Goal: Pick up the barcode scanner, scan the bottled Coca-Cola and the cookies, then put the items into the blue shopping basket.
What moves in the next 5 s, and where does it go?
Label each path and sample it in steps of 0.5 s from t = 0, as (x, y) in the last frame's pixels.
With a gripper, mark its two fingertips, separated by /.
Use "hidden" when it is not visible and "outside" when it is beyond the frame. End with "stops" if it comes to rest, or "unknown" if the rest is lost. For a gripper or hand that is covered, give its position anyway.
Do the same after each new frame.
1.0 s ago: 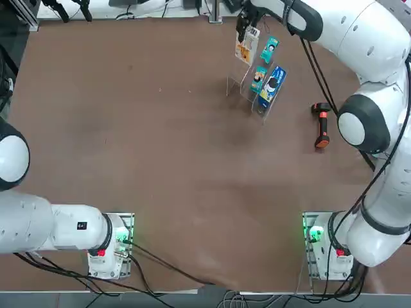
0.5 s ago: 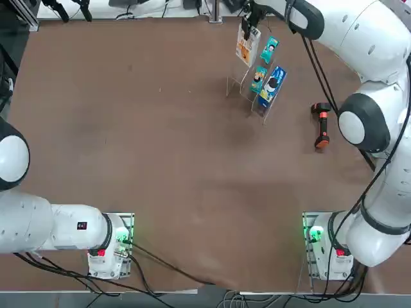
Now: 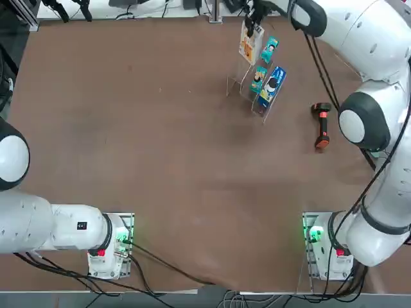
white and orange cookie box: (251, 42) (288, 25) (357, 34) (398, 66) (407, 101) (404, 117) (402, 124) (399, 129) stops
right gripper: (249, 37)/(258, 30) (286, 15)/(295, 11) (360, 21)/(371, 17) outside outside outside outside outside (385, 42)/(402, 34) (352, 26)/(372, 17) (339, 19)/(363, 14)

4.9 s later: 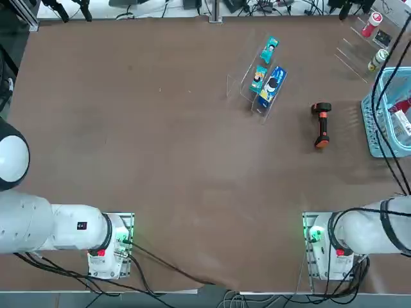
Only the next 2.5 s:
right gripper: (341, 19)/(365, 13) (335, 18)/(359, 14) (330, 22)/(354, 19) (337, 23)/(360, 23) (343, 23)/(367, 24) (343, 27)/(367, 27)

